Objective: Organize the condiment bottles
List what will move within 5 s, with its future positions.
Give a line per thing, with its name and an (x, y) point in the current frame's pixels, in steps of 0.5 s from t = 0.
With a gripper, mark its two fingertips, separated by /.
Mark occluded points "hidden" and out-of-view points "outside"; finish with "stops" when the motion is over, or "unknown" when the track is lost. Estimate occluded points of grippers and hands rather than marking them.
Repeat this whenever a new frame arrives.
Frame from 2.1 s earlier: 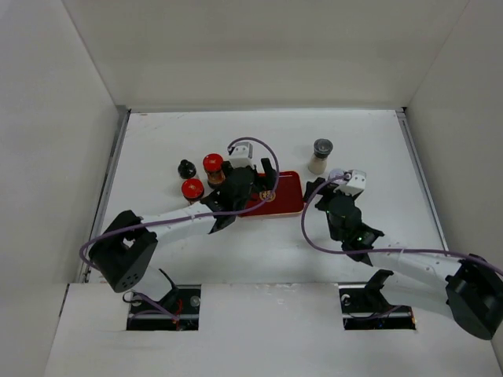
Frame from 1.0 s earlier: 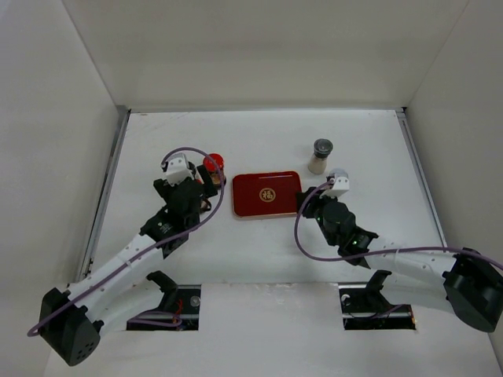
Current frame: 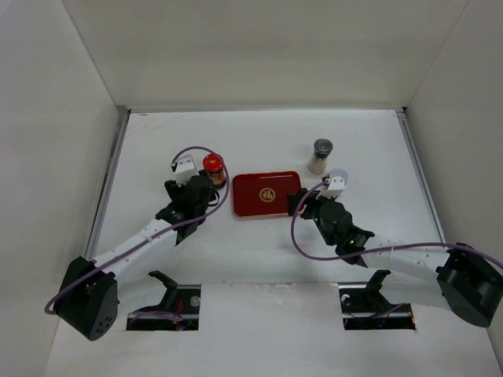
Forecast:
robot's left gripper: (184, 192)/(203, 186) (216, 176)/(237, 175) (276, 162)/(295, 164) (280, 160)/(303, 163) (260, 151)/(288, 153) (204, 161)/(231, 156) (206, 166)/(224, 163) (222, 161)/(242, 161) (241, 164)/(261, 165) (236, 166)/(255, 167) (229, 161)/(258, 160)
robot's right gripper: (288, 194)/(309, 193) (316, 186)/(318, 186) (332, 185)/(335, 186) (330, 185)/(336, 187) (329, 185)/(337, 188) (318, 187)/(337, 192) (315, 187)/(335, 192) (314, 187)/(333, 192) (314, 187)/(333, 192) (312, 187)/(334, 192) (324, 187)/(327, 188)

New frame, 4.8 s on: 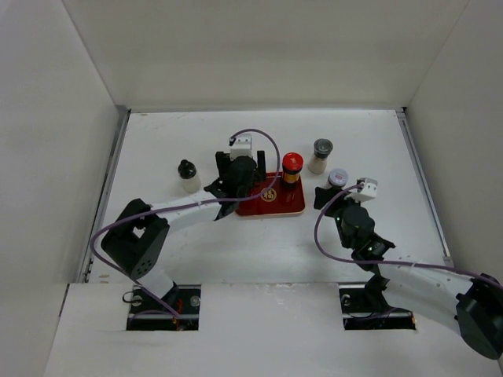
gray-topped grinder: (320, 156) (320, 156) (320, 156) (320, 156) (320, 156) (320, 156) (308, 142) (285, 139) (266, 158) (266, 168) (266, 174)
robot's left gripper: (232, 164)/(259, 164) (217, 164)/(245, 161) (203, 183)/(229, 177) (206, 183)/(231, 178) (208, 184)/(233, 179) (209, 184)/(233, 179) (207, 183)/(231, 177) (205, 181)/(229, 175) stops
robot's right gripper: (317, 187)/(332, 191) (318, 173)/(327, 175) (315, 140)/(341, 147) (312, 149)/(337, 153) (313, 143)/(335, 146) (314, 140)/(333, 143) (316, 133)/(335, 135) (269, 124)/(288, 121) (260, 150)/(279, 145) (260, 158)/(277, 154) (256, 159)/(275, 154)

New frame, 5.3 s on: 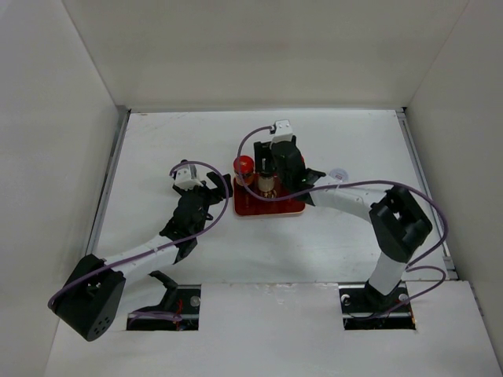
black-capped white bottle: (189, 176) (189, 176) hidden hidden hidden hidden (255, 193) stops
robot's left gripper: (204, 180)/(228, 174) (201, 174)/(215, 169) (171, 165)/(195, 152) (176, 169)/(198, 161) (182, 170)/(198, 165) (222, 173)/(240, 173) (246, 182)/(263, 184) (248, 182)/(265, 184) (246, 179)/(265, 182) (236, 175)/(264, 179) (190, 186)/(215, 179)
robot's right gripper: (257, 155)/(278, 151) (293, 155)/(298, 155) (293, 180)/(315, 179) (287, 182)/(310, 182) (287, 184)/(311, 183) (300, 182)/(304, 182) (311, 179)/(313, 180) (316, 176)/(317, 177) (314, 169)/(335, 174) (336, 160)/(350, 165) (332, 168)/(355, 176)

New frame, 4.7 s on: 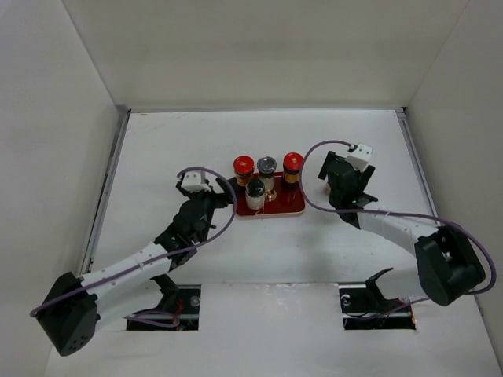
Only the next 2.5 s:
small white-lidded jar: (336, 183) hidden hidden (284, 196) stops
robot's left gripper: (207, 179)/(234, 177) (190, 185)/(214, 177) (188, 186)/(213, 177) (179, 192)/(203, 179) (177, 194)/(202, 181) (179, 191)/(204, 178)
robot's right gripper: (331, 165)/(356, 174) (330, 170)/(350, 177) (330, 177)/(348, 182) (290, 185)/(308, 185) (269, 185)/(293, 183) (305, 172)/(330, 177)

